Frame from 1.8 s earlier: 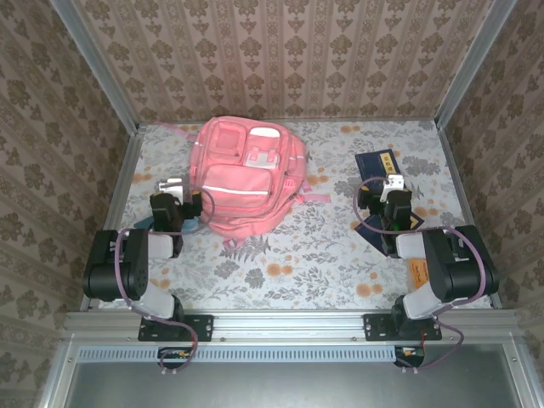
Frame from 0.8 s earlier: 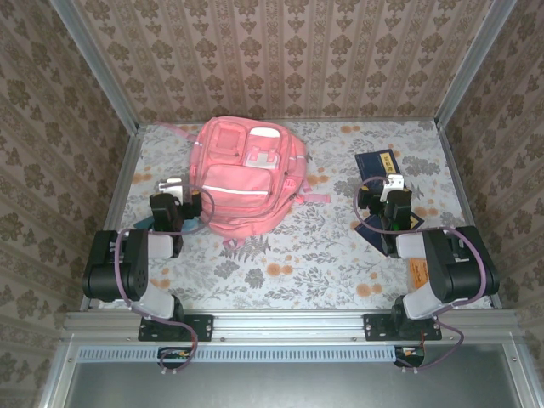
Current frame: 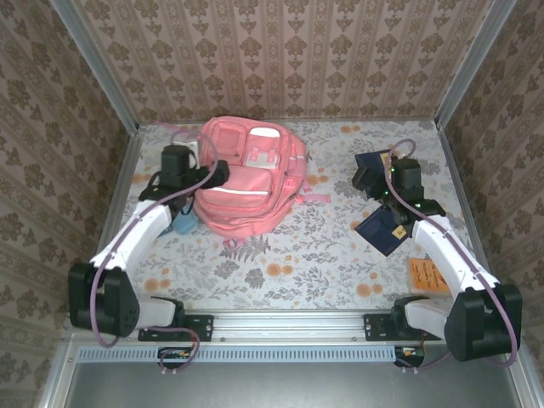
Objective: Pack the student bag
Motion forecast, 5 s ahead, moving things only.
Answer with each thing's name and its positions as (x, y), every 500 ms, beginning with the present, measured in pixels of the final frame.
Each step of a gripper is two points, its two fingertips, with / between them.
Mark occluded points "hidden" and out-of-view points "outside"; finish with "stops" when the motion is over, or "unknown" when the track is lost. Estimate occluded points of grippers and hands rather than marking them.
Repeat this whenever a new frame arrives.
pink backpack: (247, 176) (247, 176) (268, 197) (285, 214) (284, 214) (281, 212) (275, 209) (276, 209) (276, 207) (272, 202) (268, 195)
robot's left gripper: (193, 170)/(222, 167) (254, 180)/(274, 179) (287, 206)/(305, 208) (282, 207)/(309, 209) (266, 227)/(295, 240) (271, 233)/(291, 248) (276, 230)/(290, 247) (287, 229)/(297, 243) (286, 225)/(296, 245) (284, 228)/(287, 235) (274, 205)/(276, 208)
robot's right gripper: (359, 176)/(385, 189) (333, 192)/(356, 207) (335, 200)/(358, 215) (341, 213)/(364, 227) (321, 235)/(338, 247) (306, 234)/(319, 245) (314, 223)/(330, 237) (334, 227)/(352, 242) (338, 223)/(359, 237) (342, 218)/(367, 230) (333, 215)/(356, 217)

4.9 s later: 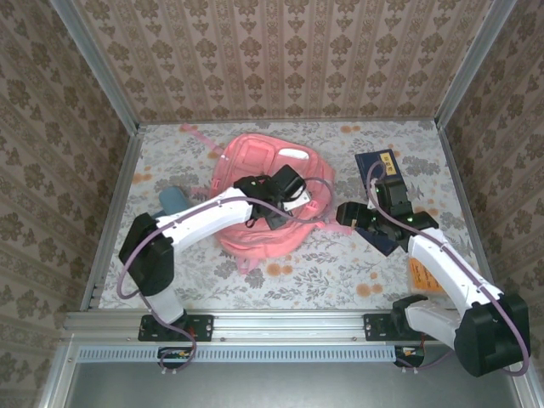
pink backpack: (269, 196) (266, 193) (263, 191) (262, 190) (262, 189) (262, 189) (263, 188) (265, 188) (267, 187) (268, 184) (267, 182)
robot's left gripper: (277, 209)/(279, 212) (266, 194)/(267, 196) (266, 192)/(267, 194) (266, 192)/(267, 193) (266, 188)/(267, 190) (266, 188)/(267, 189) (266, 188)/(267, 189) (267, 186)/(268, 187) (273, 185)/(274, 186) (279, 178)/(280, 178) (280, 181)/(280, 181)
robot's right gripper: (340, 214)/(363, 219) (312, 213)/(321, 213) (304, 219)/(310, 218) (303, 216)/(311, 214) (303, 222)/(311, 220) (302, 222)/(309, 220) (300, 221)/(307, 219) (301, 217)/(302, 217) (291, 232)/(291, 232) (288, 233)/(296, 229) (295, 199)/(309, 208)

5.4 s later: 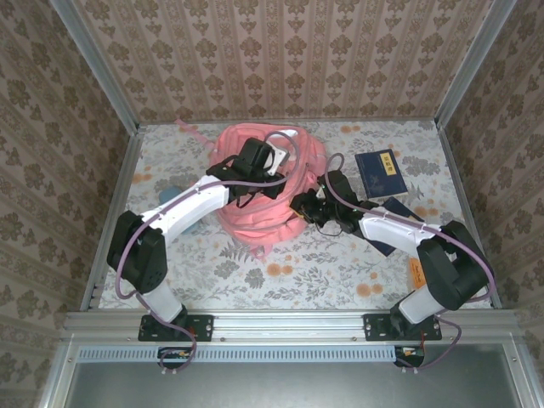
pink backpack: (267, 182) (260, 176) (252, 176) (251, 176) (250, 176) (251, 176) (264, 177) (269, 179) (273, 180) stops
robot's left gripper: (278, 181)/(282, 183) (248, 200)/(265, 202) (262, 219)/(271, 217) (263, 218)/(271, 214) (262, 217)/(266, 215) (259, 218)/(259, 218) (240, 221)/(240, 221) (251, 225)/(251, 225) (266, 228)/(266, 228) (266, 228)/(266, 228) (244, 221)/(244, 221)
robot's right gripper: (290, 206)/(293, 209) (282, 194)/(282, 195) (269, 194)/(270, 195) (268, 196)/(269, 197) (266, 197)/(267, 198) (271, 199)/(271, 200) (295, 197)/(298, 198) (288, 204)/(299, 215) (294, 212)/(302, 221) (304, 217)/(304, 217) (317, 207)/(317, 207)

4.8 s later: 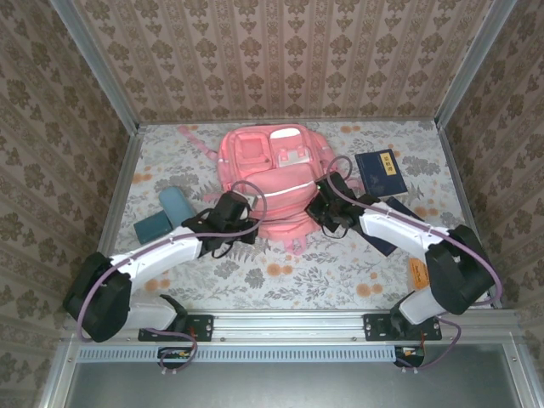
navy book with yellow label: (389, 226) (389, 226) (389, 226) (389, 226) (385, 227) (374, 229) (352, 245) (347, 251) stops
robot's left gripper: (255, 227)/(255, 227) (234, 217)/(234, 217) (215, 203)/(225, 202) (197, 195)/(221, 190) (196, 194)/(224, 188) (200, 193)/(228, 188) (211, 194)/(238, 190) (255, 213)/(282, 213) (309, 233)/(329, 233) (320, 244)/(330, 244) (323, 245)/(328, 245)
robot's right gripper: (312, 212)/(312, 212) (316, 205)/(316, 205) (303, 203)/(303, 203) (300, 189)/(321, 199) (354, 201)/(380, 213) (347, 214)/(371, 226) (309, 245)/(332, 250) (350, 238)/(374, 249) (359, 248)/(374, 255) (358, 253)/(370, 259) (357, 255)/(365, 258)

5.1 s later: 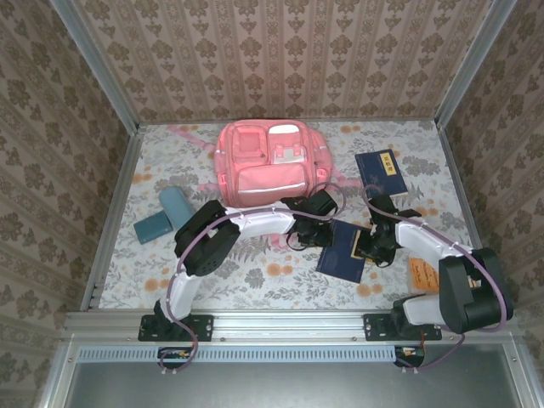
navy book with yellow label: (344, 251) (341, 248) (343, 232) (328, 210) (336, 231) (344, 234) (347, 235) (345, 235) (344, 232) (332, 221) (320, 210)
robot's left gripper: (323, 245)/(327, 245) (322, 243)/(329, 243) (305, 203)/(326, 198) (283, 187)/(302, 179) (276, 194)/(295, 182) (295, 221)/(315, 215) (320, 236)/(333, 234) (327, 236)/(331, 236) (326, 235)/(334, 234) (296, 205)/(318, 197) (301, 203)/(314, 193)
robot's right gripper: (358, 256)/(365, 258) (360, 250)/(360, 250) (355, 221)/(355, 221) (333, 185)/(333, 185) (324, 173)/(327, 175) (345, 210)/(366, 217) (353, 233)/(371, 239) (355, 237)/(365, 240) (358, 230)/(358, 230) (350, 212)/(351, 212) (326, 198)/(327, 199)

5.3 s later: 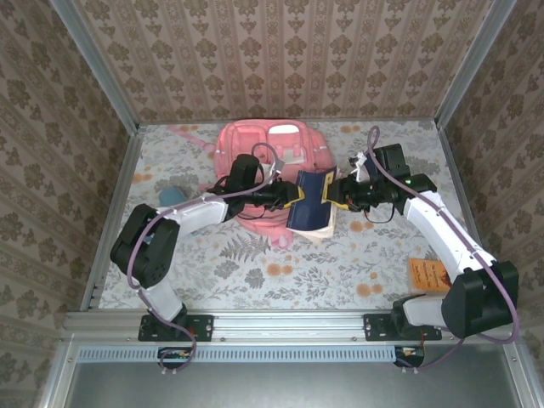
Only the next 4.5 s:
navy book with yellow label: (313, 203) (307, 186) (300, 169) (294, 152) (293, 155) (296, 161) (313, 178) (334, 188) (354, 198) (357, 203)
robot's left gripper: (301, 198)/(303, 196) (287, 178)/(288, 177) (279, 160)/(279, 159) (281, 152)/(282, 151) (280, 156)/(280, 155) (279, 160)/(280, 157) (254, 183)/(274, 168) (261, 182)/(286, 191) (281, 192)/(294, 206) (277, 189)/(288, 206)
robot's right gripper: (323, 197)/(330, 201) (329, 192)/(347, 207) (308, 176)/(312, 200) (300, 165)/(301, 188) (308, 163)/(308, 180) (308, 168)/(308, 173) (329, 181)/(330, 183) (361, 196)/(363, 197) (366, 201)/(368, 202) (366, 206)/(367, 207)

